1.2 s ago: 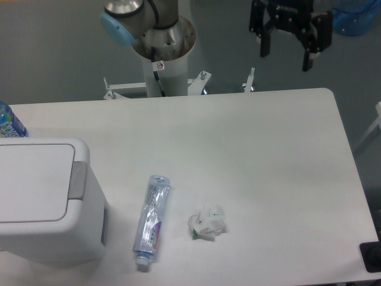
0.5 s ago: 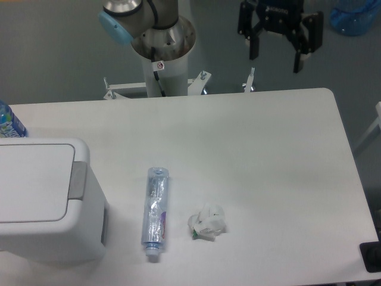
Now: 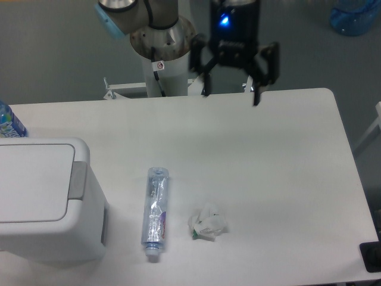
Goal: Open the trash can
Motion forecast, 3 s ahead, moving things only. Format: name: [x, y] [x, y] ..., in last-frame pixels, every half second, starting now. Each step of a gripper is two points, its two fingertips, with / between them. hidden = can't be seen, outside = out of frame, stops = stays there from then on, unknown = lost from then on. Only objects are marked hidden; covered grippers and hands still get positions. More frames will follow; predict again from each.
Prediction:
gripper: [254, 103]/[208, 95] [188, 145]/[138, 142] [147, 165]/[98, 159] [134, 178]/[85, 173] [130, 181]/[82, 176] [130, 182]/[83, 178] [131, 183]/[84, 179]

